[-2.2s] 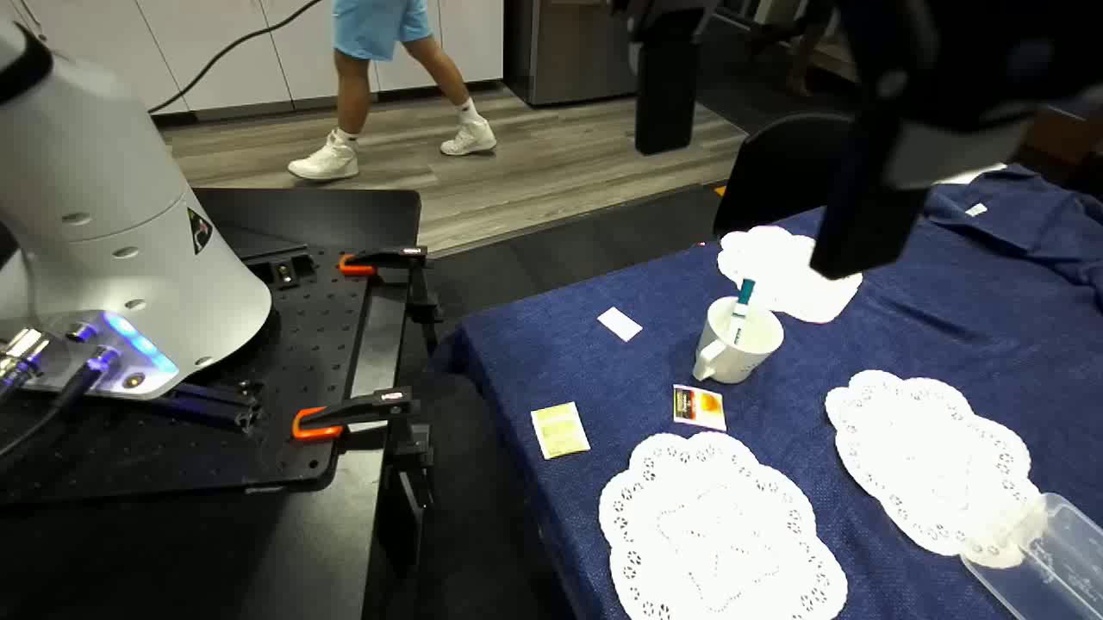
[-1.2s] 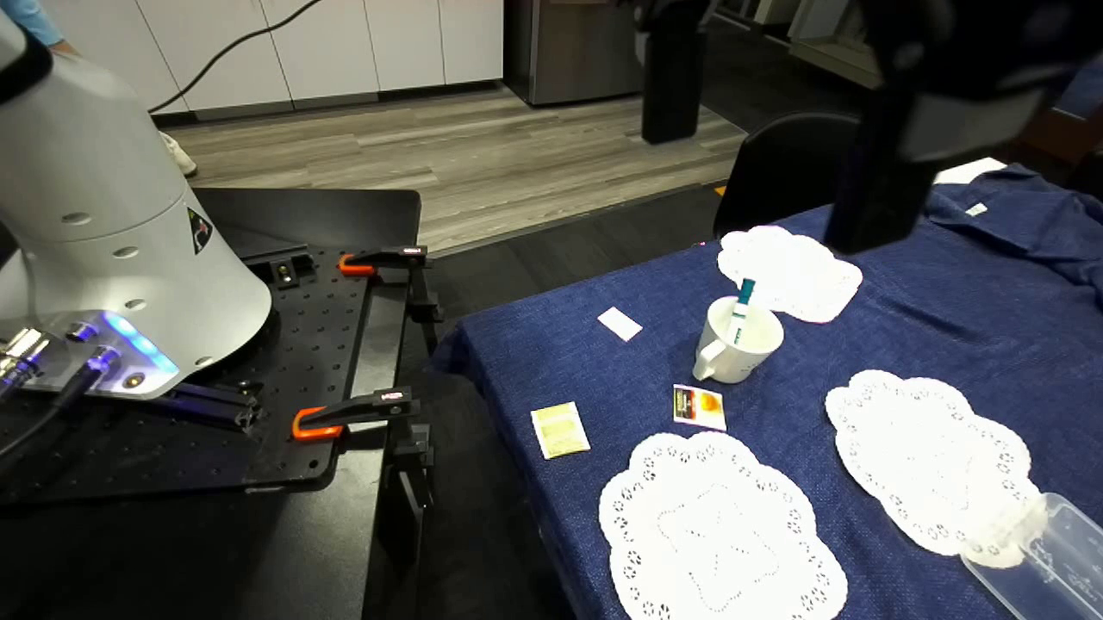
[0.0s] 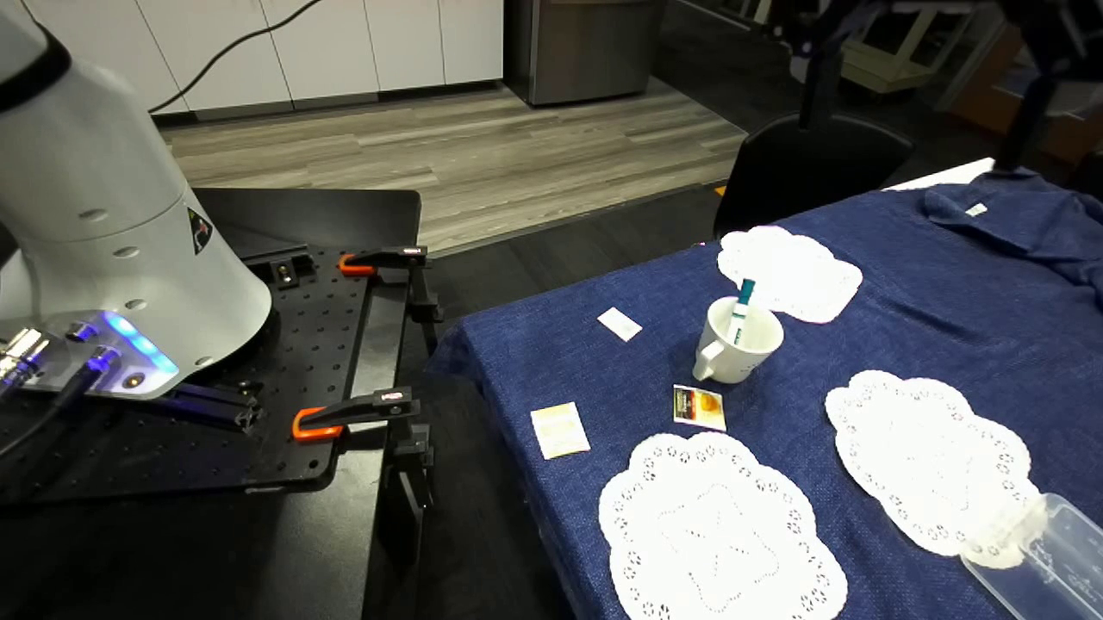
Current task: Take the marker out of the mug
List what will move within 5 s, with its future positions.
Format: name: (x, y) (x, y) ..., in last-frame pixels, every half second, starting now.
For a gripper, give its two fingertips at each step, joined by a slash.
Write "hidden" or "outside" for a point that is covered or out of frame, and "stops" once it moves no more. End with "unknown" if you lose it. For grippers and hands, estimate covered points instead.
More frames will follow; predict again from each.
gripper: (1016, 158)/(828, 125) (922, 171)/(789, 143) (892, 179)/(772, 151) (917, 125)/(792, 122) (918, 27)/(798, 54) (892, 41)/(779, 64) (846, 178)/(750, 179) (836, 201)/(747, 202) (820, 227)/(735, 224) (814, 282)/(738, 276) (796, 296)/(743, 292)

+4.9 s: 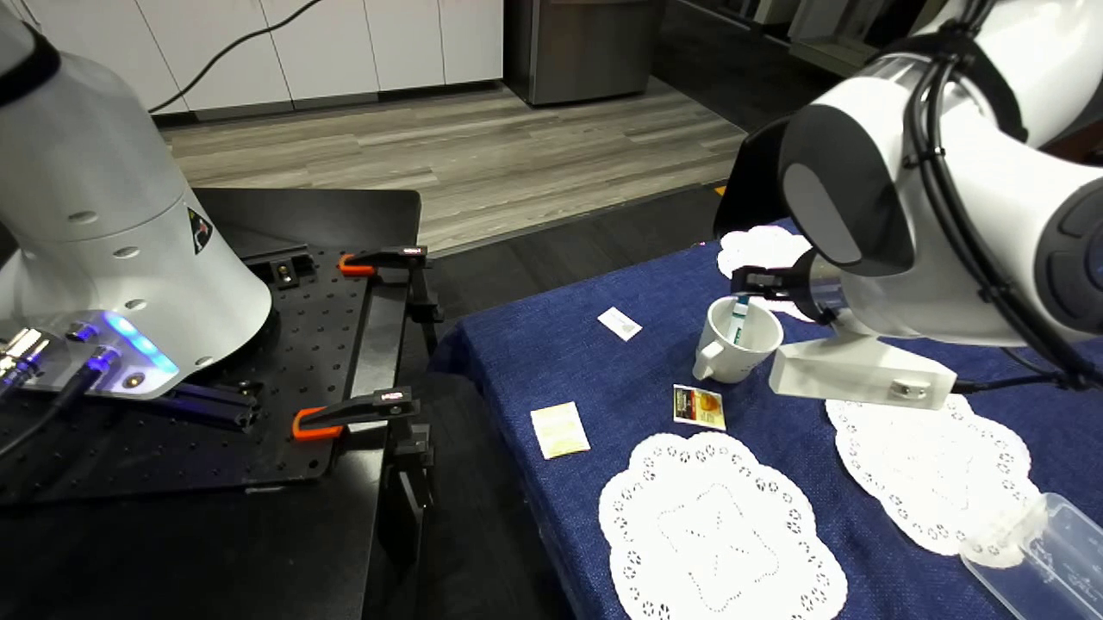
green and white marker: (738, 322) (738, 322) (738, 322) (738, 322) (741, 322) (744, 322) (752, 315) (770, 284) (797, 263) (834, 279) (871, 295)
gripper: (799, 295)/(743, 291) (780, 306)/(740, 303) (768, 311)/(733, 308) (764, 316)/(732, 314) (762, 315)/(735, 313) (753, 311)/(738, 310) (755, 309)/(743, 308) (772, 273)/(758, 273) (813, 224)/(796, 225) (842, 232)/(823, 231) (879, 260)/(858, 256)

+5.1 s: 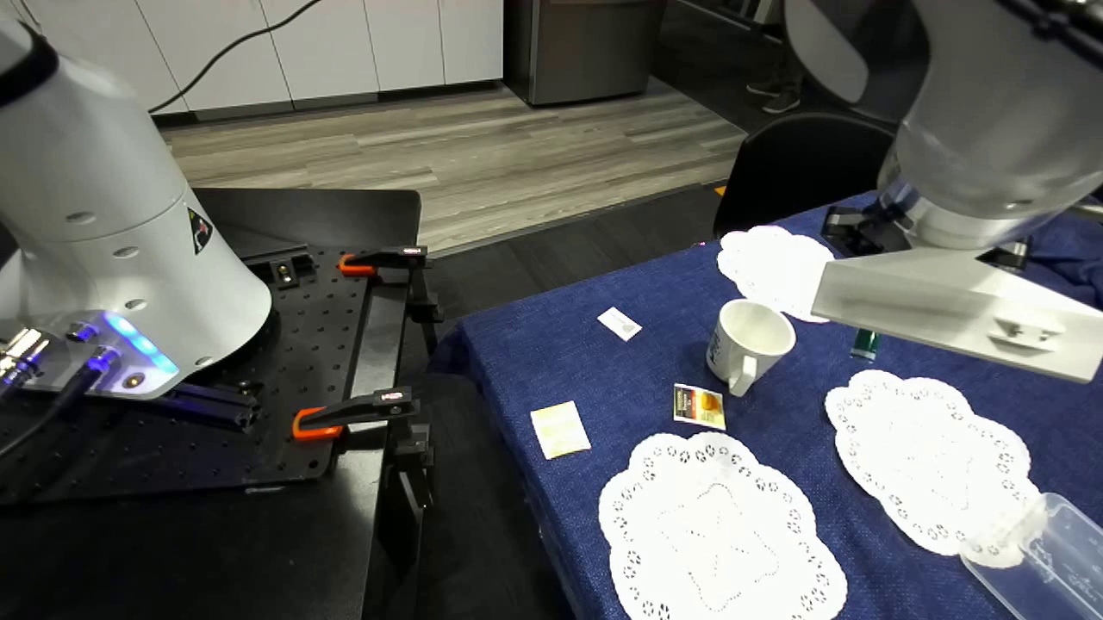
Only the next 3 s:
green and white marker: (881, 300) (912, 366) (923, 431) (882, 489) (849, 538) (847, 552) (846, 551)
gripper: (897, 276)/(875, 272) (957, 339)/(933, 332) (968, 409)/(944, 399) (918, 475)/(898, 462) (905, 509)/(855, 473) (1035, 447)/(920, 400) outside/(986, 311)

